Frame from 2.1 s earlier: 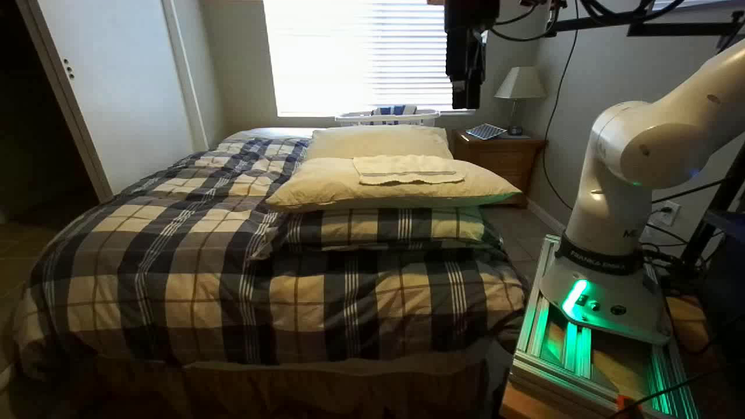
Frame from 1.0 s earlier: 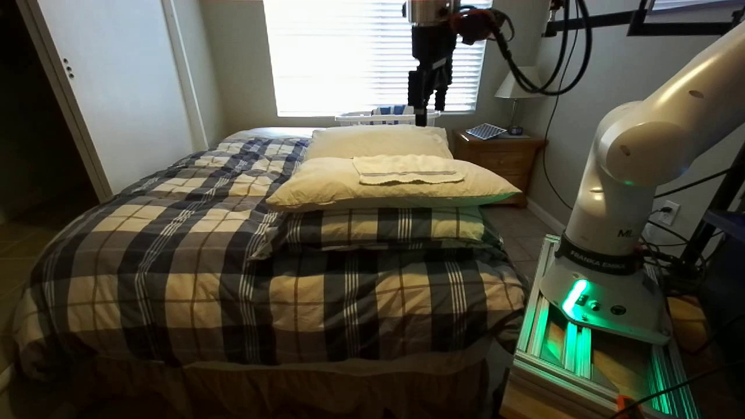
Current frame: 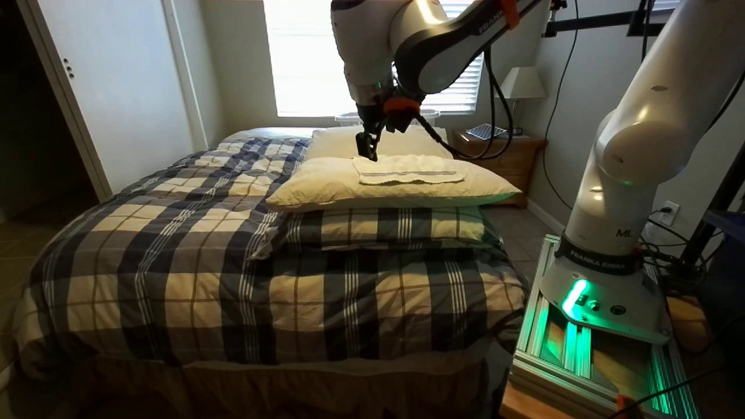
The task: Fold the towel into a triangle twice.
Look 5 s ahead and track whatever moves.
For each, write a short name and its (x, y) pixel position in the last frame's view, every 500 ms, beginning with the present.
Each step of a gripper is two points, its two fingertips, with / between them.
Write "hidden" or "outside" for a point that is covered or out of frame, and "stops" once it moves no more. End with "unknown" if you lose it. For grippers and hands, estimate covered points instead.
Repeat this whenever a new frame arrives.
gripper: (389, 131)/(373, 158) (387, 131)/(371, 157) (380, 148)/(363, 170) (376, 167)/(358, 187) (369, 170)/(355, 185) (363, 176)/(359, 180) (371, 159)/(370, 161) (384, 141)/(382, 143) (383, 143)/(382, 144) (391, 141)/(389, 142) (399, 143)/(398, 144)

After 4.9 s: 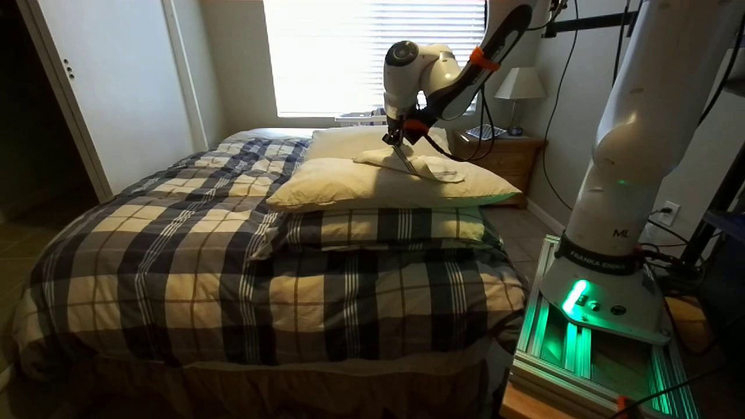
gripper: (398, 142)/(397, 143) (409, 141)/(408, 143) (412, 135)/(411, 136) (411, 136)/(410, 137) (413, 137)/(412, 138) (415, 137)/(414, 139) (419, 144)/(416, 149) (426, 135)/(416, 151) (431, 138)/(416, 153) (439, 149)/(424, 162) (448, 133)/(431, 144)

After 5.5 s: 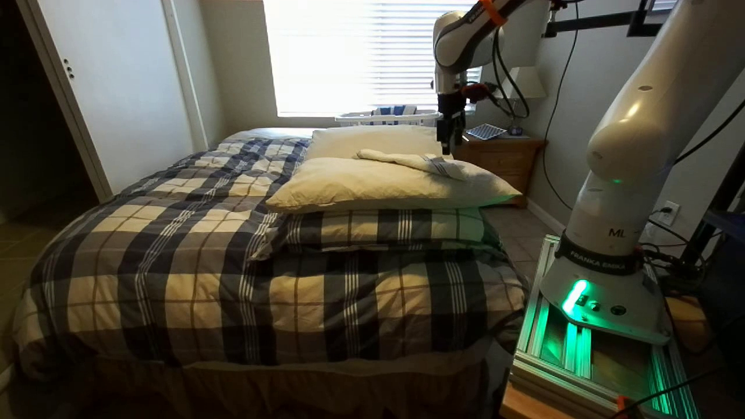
white towel: (416, 163) (416, 163) (416, 163) (416, 163) (415, 163) (411, 159) (406, 155) (402, 154) (397, 153) (392, 152) (390, 151)
gripper: (459, 144)/(447, 153) (465, 153)/(456, 162) (467, 165)/(459, 174) (465, 170)/(458, 177) (460, 173)/(458, 175) (453, 166)/(453, 166) (439, 149)/(439, 150) (423, 138)/(423, 138) (408, 136)/(407, 137) (393, 138)/(392, 139) (389, 135)/(381, 142)

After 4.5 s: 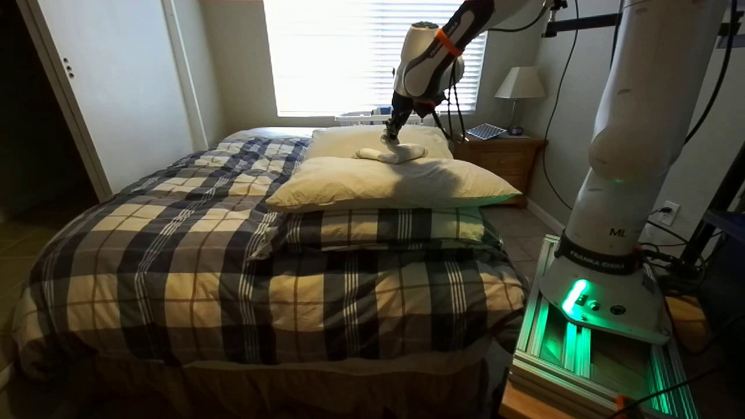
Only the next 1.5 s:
gripper: (394, 138)/(393, 138) (389, 136)/(382, 142) (393, 129)/(379, 140) (407, 115)/(390, 125)

